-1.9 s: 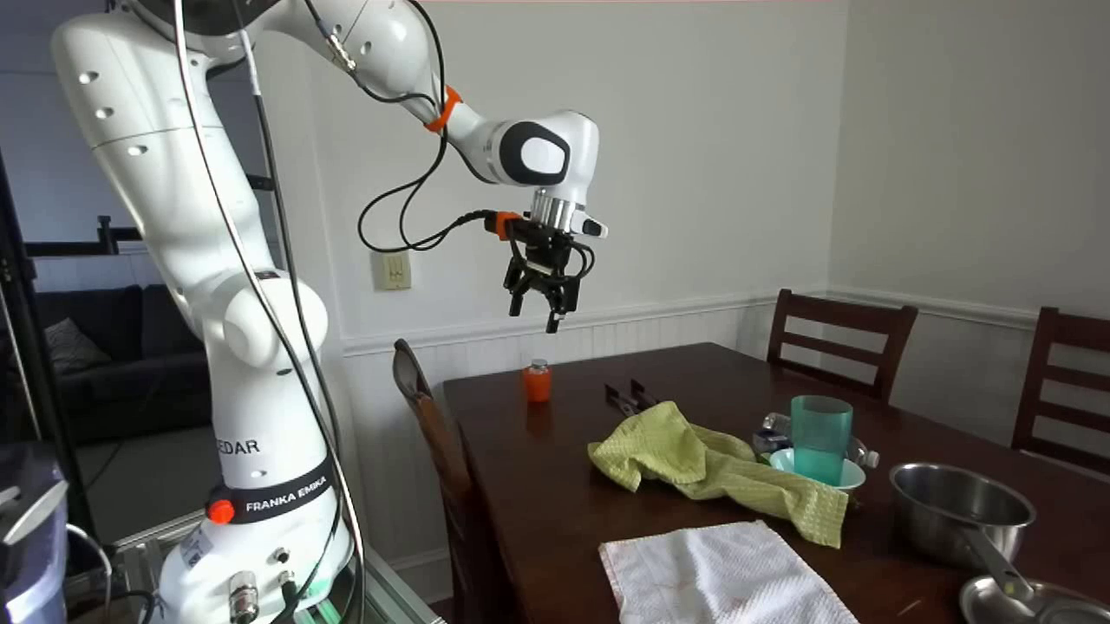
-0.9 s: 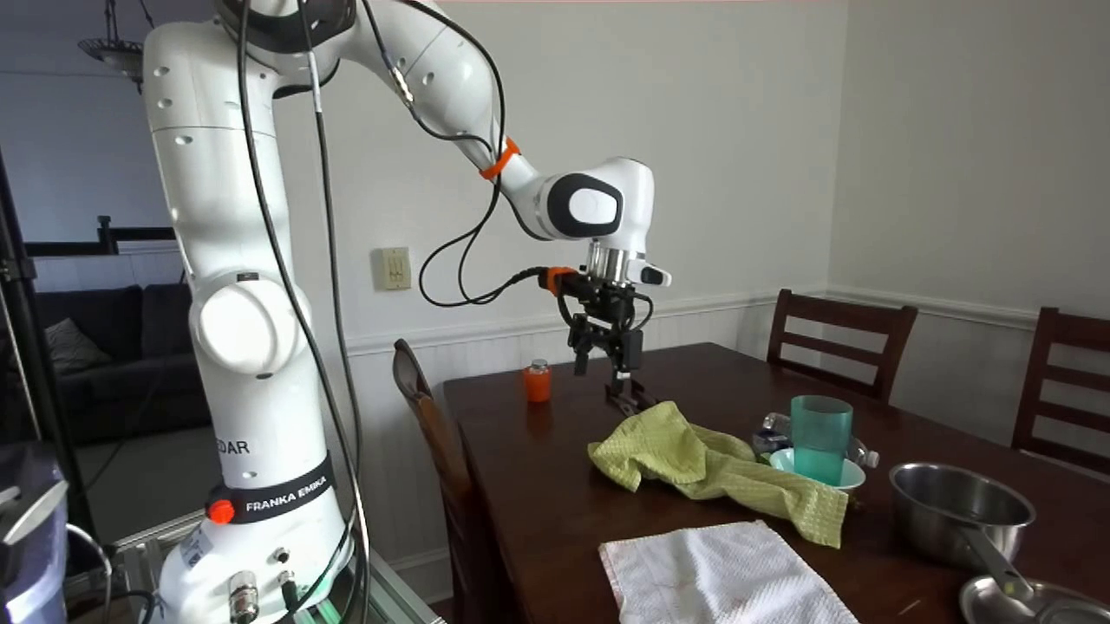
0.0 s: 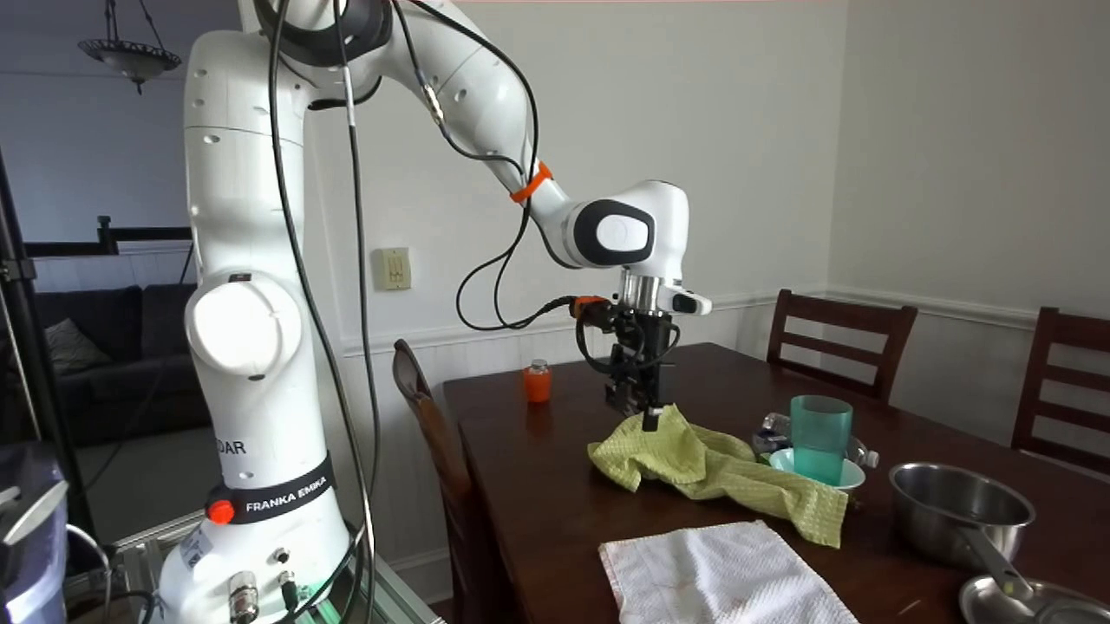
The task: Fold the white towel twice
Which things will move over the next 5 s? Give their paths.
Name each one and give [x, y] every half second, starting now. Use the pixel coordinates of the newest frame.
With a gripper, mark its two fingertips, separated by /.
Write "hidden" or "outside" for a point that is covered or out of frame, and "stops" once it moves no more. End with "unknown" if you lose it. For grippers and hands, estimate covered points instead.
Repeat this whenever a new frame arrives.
gripper: [650, 429]/[622, 411] [692, 479]/[678, 457] [726, 523]/[717, 500] [727, 522]/[719, 498] [736, 532]/[727, 504] [761, 545]/[748, 513] [769, 543]/[755, 511] [770, 539]/[760, 517] [765, 532]/[764, 527] [771, 527]/[769, 524] [763, 507]/[762, 504]

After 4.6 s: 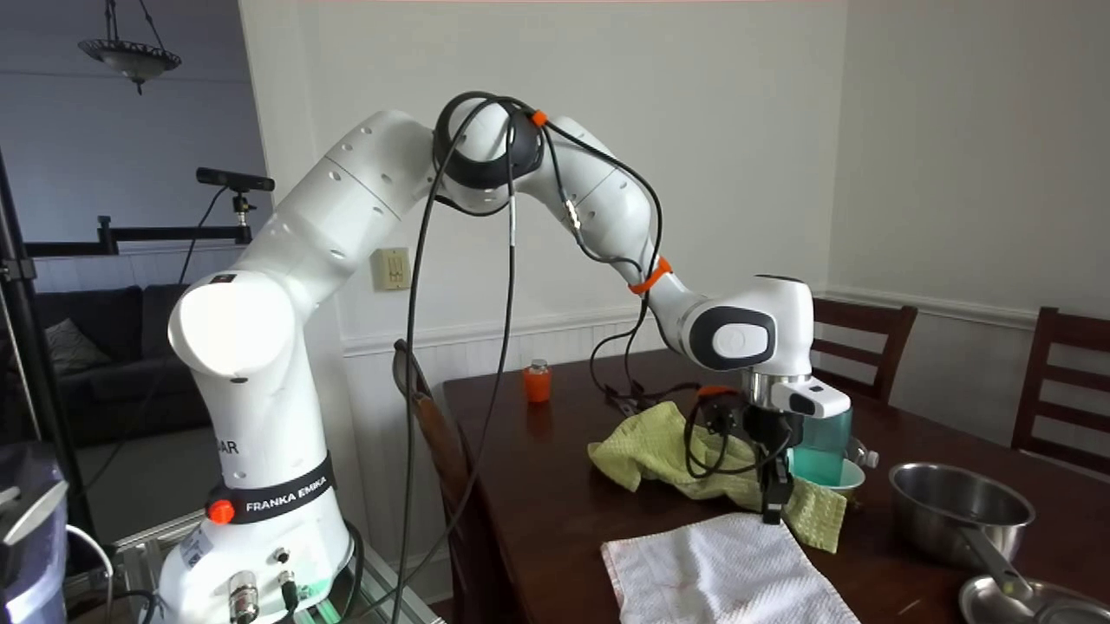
white towel: [728, 582] [727, 581] [718, 585] [709, 591] [702, 598] [693, 601] [681, 601] [674, 602] stops
gripper: [772, 522]/[771, 519] [758, 509]/[757, 506] [743, 530]/[743, 527] [728, 553]/[728, 549] [744, 583]/[743, 579] [727, 609]/[726, 604] outside outside outside outside outside/[689, 614]

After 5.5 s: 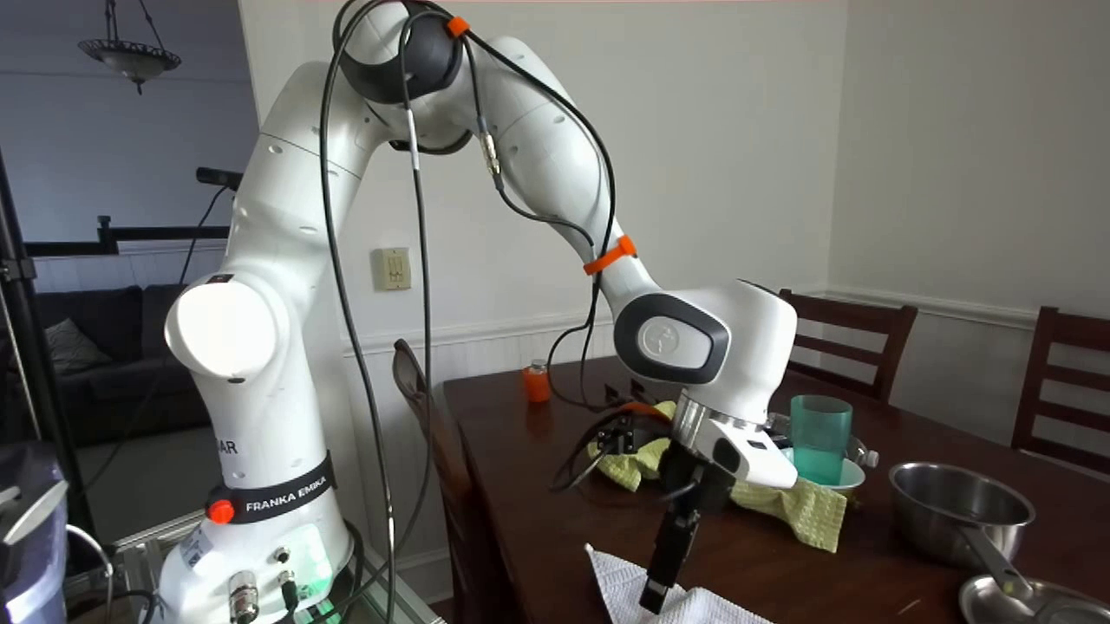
white towel: [668, 603] [668, 603] [668, 603] [668, 603] [669, 601] [676, 597] [691, 595] [713, 595] [730, 596] [734, 599] [749, 605]
gripper: [651, 608]/[665, 570] [622, 571]/[640, 538] [602, 569]/[623, 537] [588, 569]/[607, 543] [591, 565]/[598, 556] [600, 556]/[601, 554] [643, 547]/[644, 546] [693, 537]/[694, 535] [732, 559]/[733, 557] [732, 560]/[733, 558] [742, 575]/[742, 572]

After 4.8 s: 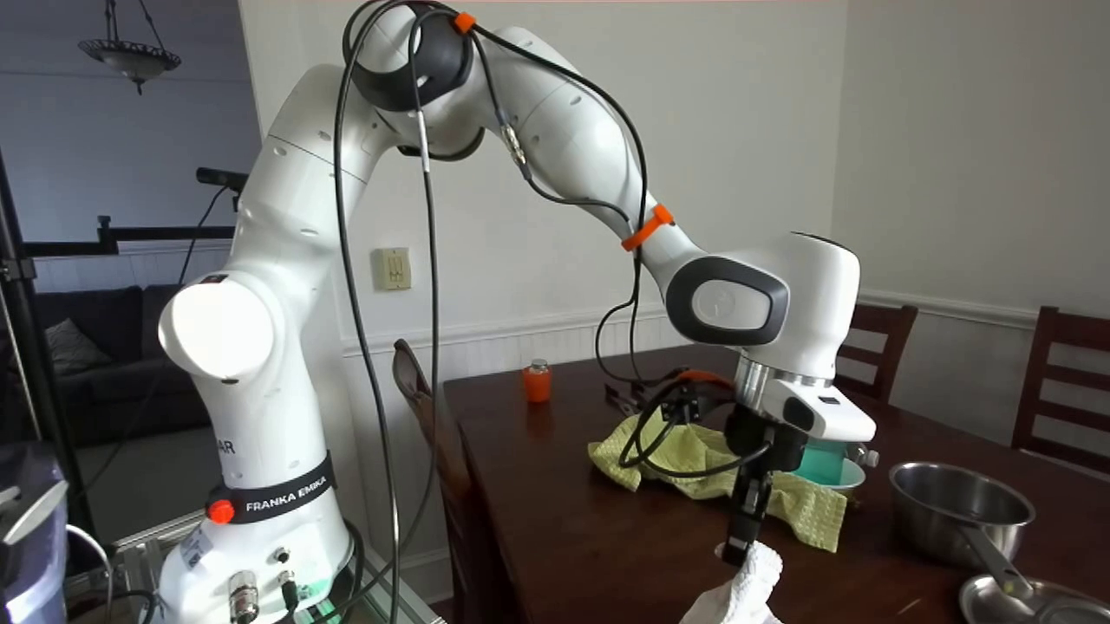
white towel: [735, 601] [769, 611] [776, 616] [780, 621] hidden hidden hidden [786, 622] stops
gripper: [733, 564]/[734, 561] [762, 597]/[762, 595] outside outside outside outside outside outside outside/[847, 603] [900, 596]/[859, 539] [912, 519]/[877, 476]

